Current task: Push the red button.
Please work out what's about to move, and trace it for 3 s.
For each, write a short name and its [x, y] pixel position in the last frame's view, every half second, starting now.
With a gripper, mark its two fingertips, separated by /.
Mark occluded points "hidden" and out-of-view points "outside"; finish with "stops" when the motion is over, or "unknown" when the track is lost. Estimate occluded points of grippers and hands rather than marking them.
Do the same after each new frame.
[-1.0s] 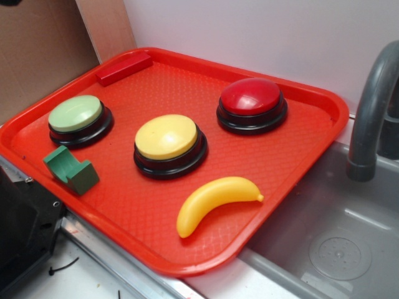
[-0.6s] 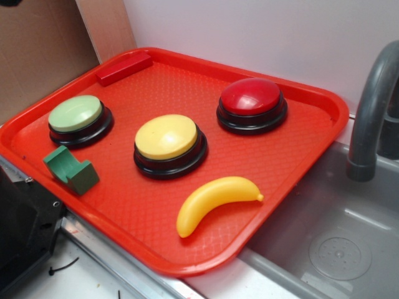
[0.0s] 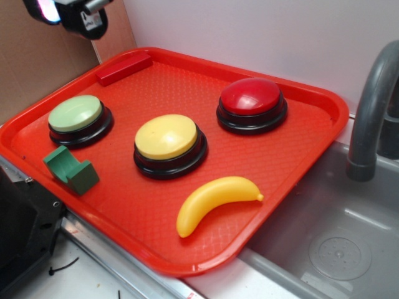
robot's right gripper: [63, 19]/[92, 30] [131, 39]/[163, 55] [202, 58]/[235, 77] [235, 75]/[263, 96] [244, 87]/[270, 112] [234, 66]/[261, 90] [206, 38]/[237, 58]

